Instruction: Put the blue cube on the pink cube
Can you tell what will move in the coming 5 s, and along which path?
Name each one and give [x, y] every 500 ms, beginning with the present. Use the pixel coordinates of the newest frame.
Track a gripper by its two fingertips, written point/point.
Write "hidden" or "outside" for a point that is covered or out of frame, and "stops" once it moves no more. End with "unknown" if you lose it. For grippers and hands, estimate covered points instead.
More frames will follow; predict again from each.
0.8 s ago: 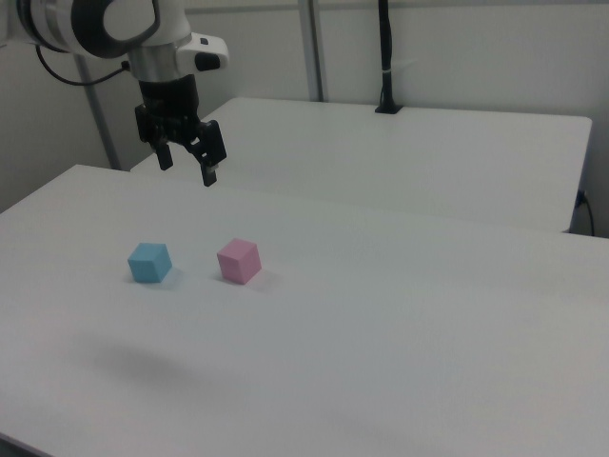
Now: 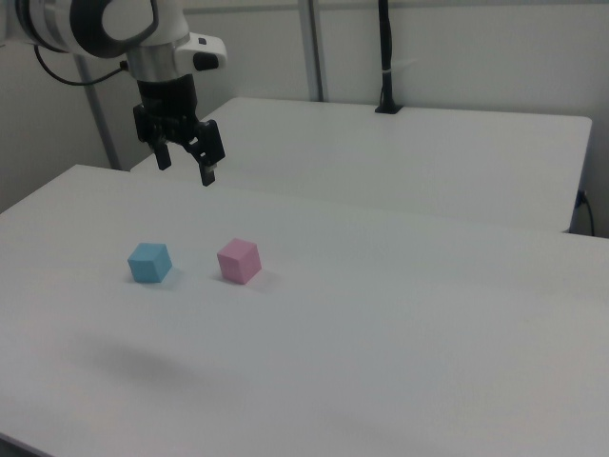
blue cube: [149, 263] [149, 263] [149, 263] [149, 263] [150, 262] [150, 260] [157, 255] [187, 236] [217, 217] [222, 233] [225, 239]
gripper: [208, 183]/[169, 169] [208, 184]/[168, 170] [192, 203]/[145, 195] [171, 230]/[128, 224] [156, 249]/[120, 244] [167, 265]/[136, 261] [164, 250]/[146, 246] [209, 220]/[188, 216] [230, 216]/[209, 213] [235, 231]/[214, 228] [236, 240]/[215, 236]

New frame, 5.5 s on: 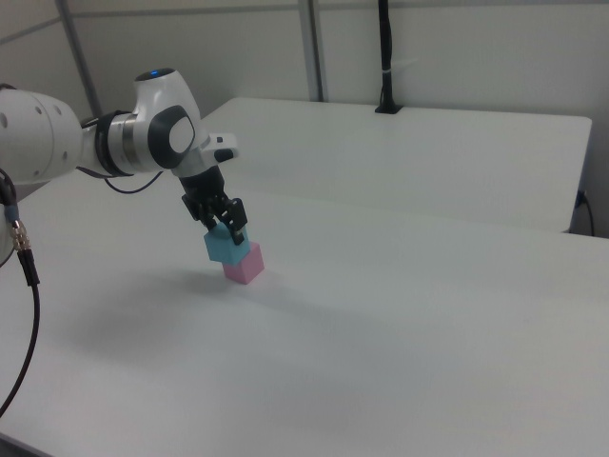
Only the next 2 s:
gripper: [241, 242]/[220, 237] [253, 223]/[224, 214] [225, 194]/[197, 184] [201, 168]/[172, 155] [227, 171]/[187, 162]

